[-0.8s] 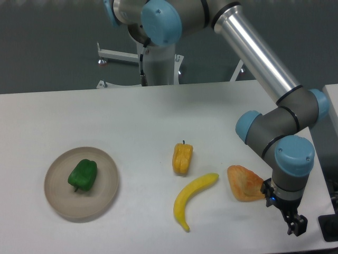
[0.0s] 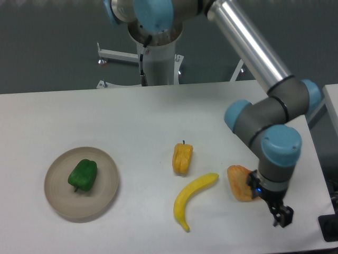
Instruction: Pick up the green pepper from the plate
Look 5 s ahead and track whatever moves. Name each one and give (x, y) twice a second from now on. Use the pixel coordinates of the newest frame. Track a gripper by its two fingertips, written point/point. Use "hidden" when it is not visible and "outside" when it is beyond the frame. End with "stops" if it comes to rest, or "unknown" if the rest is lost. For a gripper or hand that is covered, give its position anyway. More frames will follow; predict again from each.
green bell pepper: (83, 175) (83, 175) (83, 175) (83, 175) (83, 175) (82, 175) (80, 176) (94, 178) (125, 176) (174, 164) (193, 153)
gripper: (277, 224)/(256, 198) (236, 192)/(212, 172) (183, 172)/(154, 160) (128, 167)/(99, 159) (102, 169)/(74, 161) (96, 173)/(69, 165) (92, 176)/(74, 170) (88, 177)/(76, 173) (134, 178)/(123, 175) (183, 165)/(173, 160) (209, 150)/(200, 143)

